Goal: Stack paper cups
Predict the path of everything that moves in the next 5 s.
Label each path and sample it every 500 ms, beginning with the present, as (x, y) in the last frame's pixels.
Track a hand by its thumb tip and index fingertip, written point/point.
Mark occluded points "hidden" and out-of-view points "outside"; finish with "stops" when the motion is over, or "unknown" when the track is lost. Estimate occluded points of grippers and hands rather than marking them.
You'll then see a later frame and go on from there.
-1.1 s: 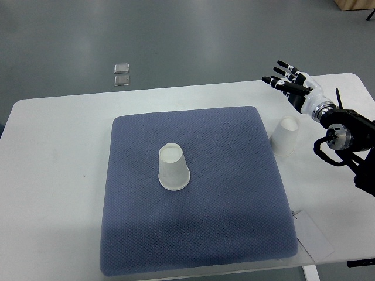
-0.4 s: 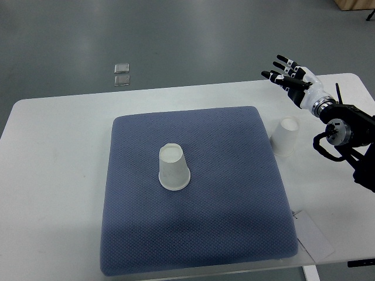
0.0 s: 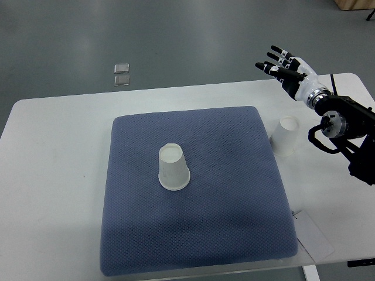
white paper cup: (285, 136) (285, 136) (285, 136) (285, 136) (285, 136) (285, 136) (285, 136) (285, 136) (280, 116) (232, 112) (172, 121)
five-fingered robot hand: (265, 70)/(256, 64) (258, 63)/(248, 58) (256, 67)/(247, 61) (244, 88)/(234, 84) (242, 98)/(234, 66) (273, 124)/(248, 91) (295, 138)/(265, 109) (294, 142)/(271, 121) (286, 119)/(270, 104) (240, 114)/(222, 101) (184, 121)/(158, 111)

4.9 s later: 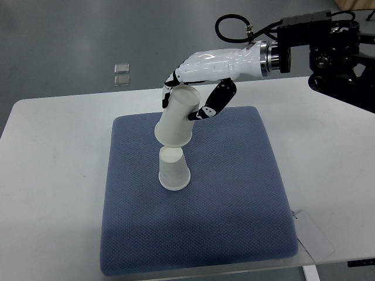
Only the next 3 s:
white paper cup: (176, 117) (152, 137) (160, 145) (169, 152) (173, 158) (173, 161) (173, 164)
five-fingered robot hand: (189, 118)/(164, 107) (163, 136)/(135, 130) (174, 140)/(138, 130) (185, 144)/(141, 131) (199, 137)/(155, 123) (218, 112)/(188, 102) (237, 87)/(221, 82)

